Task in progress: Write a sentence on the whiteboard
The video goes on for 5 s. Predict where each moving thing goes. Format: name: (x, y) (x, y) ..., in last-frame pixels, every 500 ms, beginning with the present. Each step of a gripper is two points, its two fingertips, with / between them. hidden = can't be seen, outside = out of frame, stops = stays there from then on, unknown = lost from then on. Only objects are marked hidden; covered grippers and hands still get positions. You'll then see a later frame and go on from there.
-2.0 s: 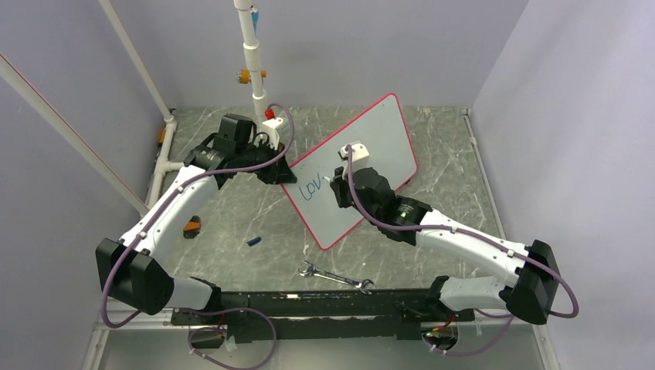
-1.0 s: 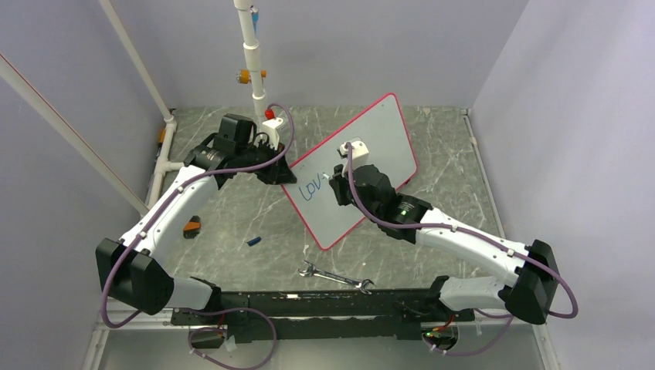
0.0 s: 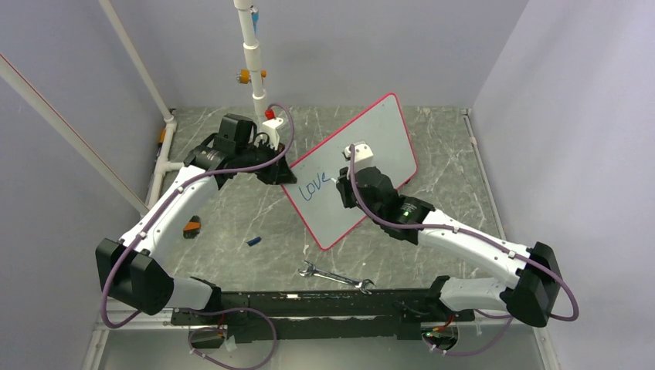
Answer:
white marker: (339, 184) (357, 159) (370, 166) (370, 174) (368, 171) (360, 168) (355, 165) (351, 165) (352, 169) (356, 169) (356, 161)
robot's right gripper: (339, 183)/(341, 182) (357, 159)/(360, 158) (370, 165)/(373, 165) (370, 173)/(372, 173) (369, 171)/(372, 170) (359, 167)/(361, 167) (357, 163)/(359, 162) (351, 164)/(353, 163) (351, 169)/(353, 168) (358, 169)/(360, 168) (356, 161)/(359, 160)

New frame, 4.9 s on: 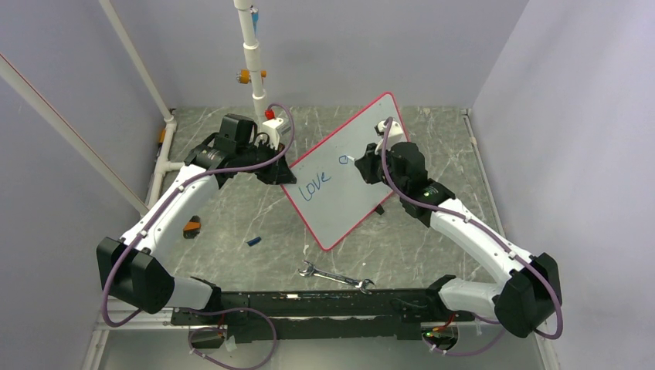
white marker: (356, 162) (355, 160) (354, 160) (359, 164) (367, 161) (360, 146) (358, 146) (363, 160) (365, 163) (366, 159) (368, 149)
robot's right gripper: (357, 162)/(359, 161) (355, 161)/(357, 160) (354, 160)/(356, 159) (359, 163)/(362, 163) (367, 161)/(370, 160) (361, 146)/(364, 146) (358, 145)/(360, 145) (362, 160)/(365, 159) (365, 163)/(367, 163) (366, 159)/(369, 158) (368, 150)/(371, 149)

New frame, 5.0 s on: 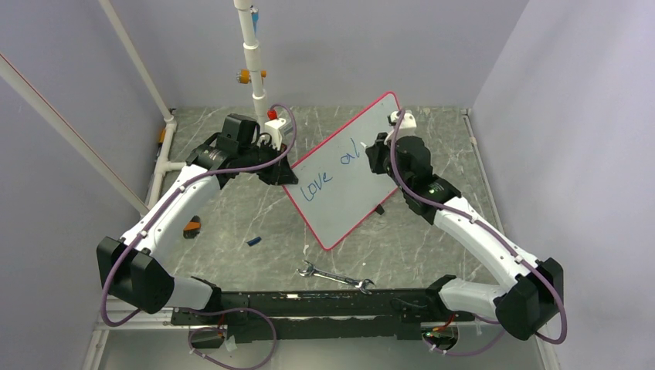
white marker: (368, 149) (365, 143) (367, 149) (368, 156) (369, 158) (370, 152) (377, 149) (375, 166) (360, 191) (342, 205) (335, 210)
robot's right gripper: (368, 149)/(371, 149) (365, 143)/(367, 143) (364, 144)/(367, 144) (367, 157)/(369, 157) (369, 158)/(371, 158) (370, 151)/(373, 151) (377, 149)/(380, 149) (377, 166)/(379, 165) (359, 192)/(361, 191) (340, 207)/(342, 206) (333, 211)/(335, 209)

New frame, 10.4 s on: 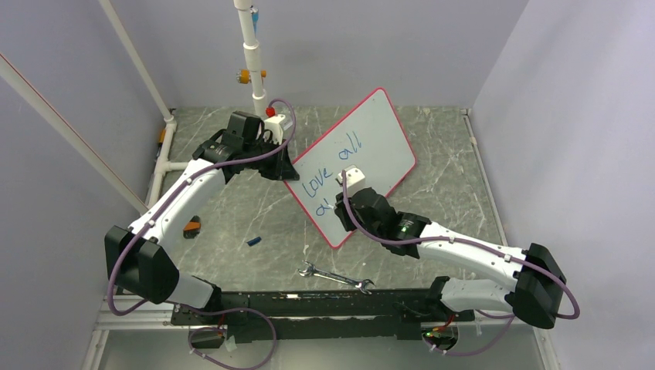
white marker: (337, 210) (335, 207) (335, 203) (336, 198) (344, 189) (352, 190) (351, 195) stops
robot's right gripper: (337, 210)/(339, 208) (336, 208)/(338, 207) (336, 205)/(338, 204) (336, 199)/(339, 198) (340, 191)/(342, 190) (355, 192)/(358, 191) (352, 197)/(354, 196) (349, 195)/(351, 194) (344, 196)/(346, 195) (343, 202)/(345, 200) (348, 205)/(350, 204)

